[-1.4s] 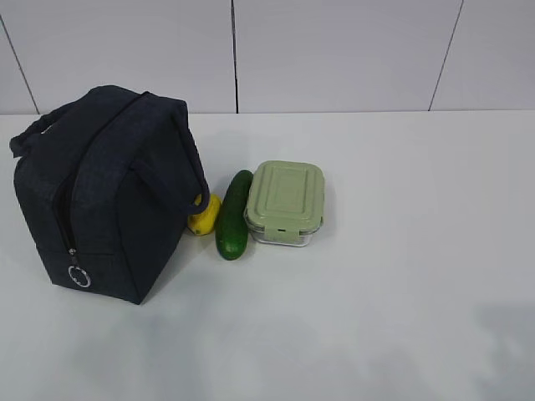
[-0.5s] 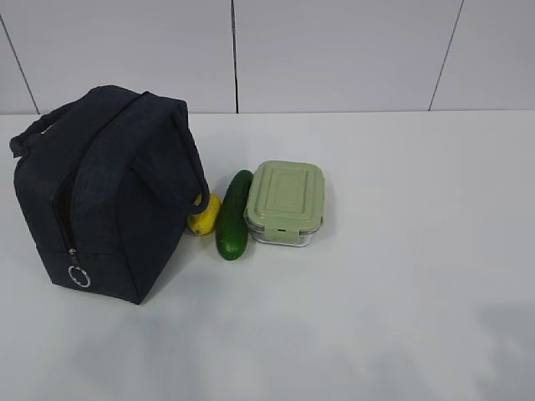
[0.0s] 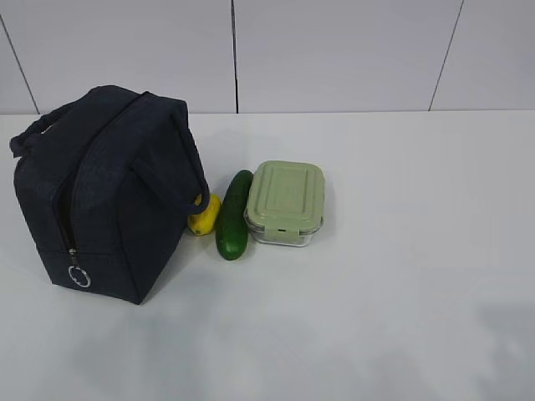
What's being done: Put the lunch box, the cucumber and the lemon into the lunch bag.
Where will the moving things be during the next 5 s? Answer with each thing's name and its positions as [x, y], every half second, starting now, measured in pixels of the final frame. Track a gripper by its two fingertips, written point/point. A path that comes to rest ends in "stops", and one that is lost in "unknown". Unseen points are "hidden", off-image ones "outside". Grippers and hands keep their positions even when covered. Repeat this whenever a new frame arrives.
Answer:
robot's right gripper: outside outside outside outside outside [410, 129]/[430, 155] [403, 142]/[414, 170] [387, 140]/[396, 166] [367, 166]/[375, 191] [345, 163]/[355, 191] [321, 175]/[332, 202]

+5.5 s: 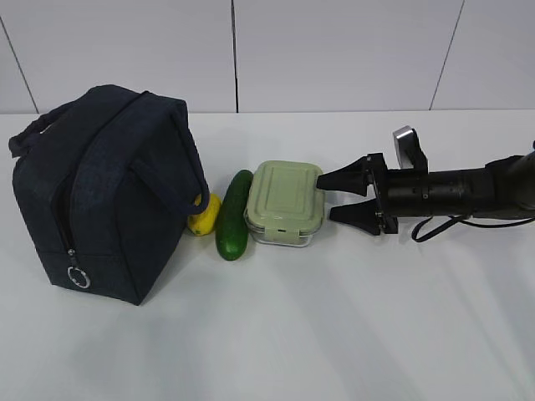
navy lunch bag: [107, 194] [107, 194] [107, 194] [107, 194] [107, 194] [105, 194] [100, 194] stops
yellow lemon: [203, 214] [203, 214] [203, 214] [203, 214] [203, 214] [201, 213] [195, 213] stops
green cucumber: [234, 215] [234, 215] [234, 215] [234, 215] [234, 215] [231, 215] [224, 214] [220, 214] stops
glass lunch box with green lid: [285, 203] [285, 203] [285, 203] [285, 203] [285, 203] [282, 203] [276, 204] [272, 204] stops
robot's right gripper: [319, 183]/[329, 210] [320, 180]/[329, 207] [320, 179]/[329, 205] [315, 180]/[324, 206] [313, 173]/[322, 200] [312, 178]/[322, 205] [291, 181]/[304, 206] [289, 182]/[302, 207] [290, 186]/[302, 207] stops

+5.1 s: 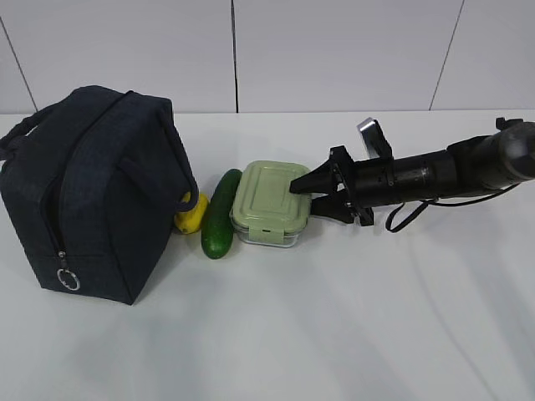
glass lunch box with green lid: [271, 204] [271, 204] [270, 204] [270, 206] [269, 207] [268, 206] [268, 200] [268, 194] [267, 179] [266, 176] [268, 185]
robot's left gripper: outside outside outside outside outside outside outside outside outside outside outside/[15, 98]
robot's right gripper: [291, 188]/[301, 206] [292, 190]/[302, 206] [292, 191]/[301, 206] [292, 191]/[301, 207] [290, 192]/[299, 207] [290, 190]/[298, 206] [290, 186]/[298, 201] [290, 181]/[298, 197] [289, 163]/[296, 180] [288, 160]/[296, 176] [289, 170]/[297, 186]

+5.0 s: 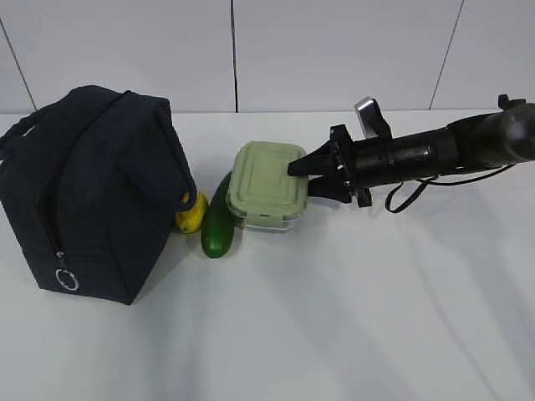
navy lunch bag: [94, 194] [94, 194] [100, 192] [114, 188] [120, 187] [125, 187] [133, 187] [137, 188] [133, 189] [126, 191] [119, 193]
yellow lemon: [191, 212] [191, 212] [193, 212] [196, 211] [198, 211] [200, 211] [204, 212] [208, 212] stops
green cucumber: [221, 213] [221, 213] [223, 213] [228, 214] [228, 214] [232, 214] [238, 215] stops
glass lunch box with green lid: [268, 185] [273, 174] [270, 146] [261, 119] [223, 94] [188, 92] [176, 120] [174, 150] [165, 162] [153, 168] [142, 174]
robot's left gripper: outside/[17, 99] [31, 108]/[63, 109] [70, 151]/[101, 150] [114, 136]/[115, 136] [124, 134]/[124, 134] [135, 134]/[136, 134] [137, 133]/[138, 133] [141, 133]/[141, 133] [143, 136]/[143, 136] [144, 136]/[144, 135] [164, 141]/[164, 141]
robot's right gripper: [290, 174]/[298, 189] [294, 154]/[303, 171] [296, 123]/[306, 143] [289, 96]/[299, 118] [252, 58]/[263, 85] [213, 64]/[226, 93] [198, 93]/[212, 119] [202, 124]/[219, 146] [177, 153]/[195, 172] [151, 132]/[168, 150] [140, 143]/[158, 160]

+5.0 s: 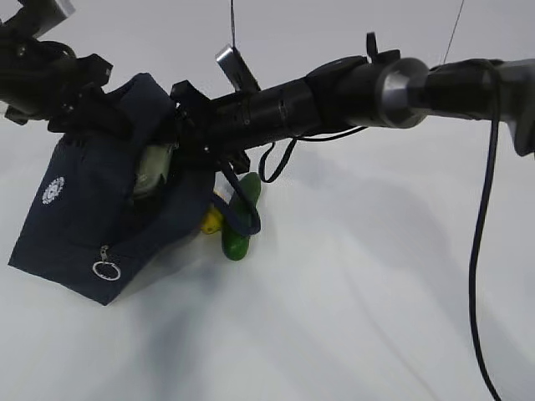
navy lunch bag: [120, 192] [116, 198] [115, 199] [114, 199] [113, 200] [113, 199] [115, 197] [101, 194] [94, 194] stops
glass lunch box with green lid: [142, 173] [136, 190] [128, 205] [128, 210] [127, 215] [125, 217] [124, 222] [105, 227] hidden hidden hidden
robot's left gripper: [161, 141]/[161, 140] [167, 144]/[167, 144] [161, 149]/[162, 149] [150, 148]/[150, 148] [142, 148]/[142, 148] [141, 145]/[141, 145] [130, 124]/[130, 124] [91, 124]/[92, 124] [75, 131]/[75, 131] stops
robot's right gripper: [143, 139]/[160, 156] [136, 159]/[153, 176] [123, 159]/[142, 180] [136, 150]/[151, 174] [145, 139]/[160, 164] [180, 140]/[195, 164] [208, 141]/[225, 162] [232, 141]/[251, 160] [258, 154]/[280, 168] [250, 142]/[271, 159] [242, 125]/[262, 146]

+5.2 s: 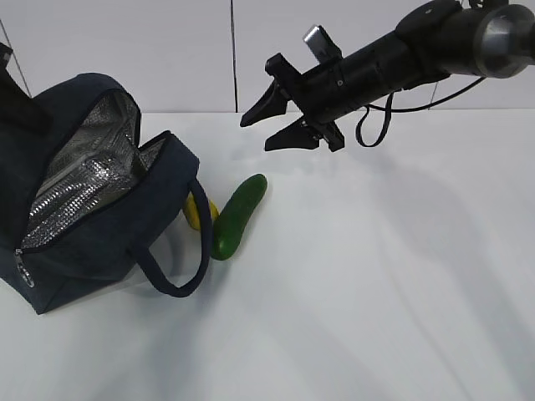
robot's right gripper: [242, 123]/[262, 144] [255, 148]/[277, 164] [223, 146]/[248, 160] [241, 154]/[266, 168] [239, 170]/[272, 187] [230, 192]/[263, 210] [229, 187]/[260, 207] [228, 184]/[259, 204] [228, 183]/[258, 203] [230, 183]/[257, 202] [232, 187]/[256, 203]

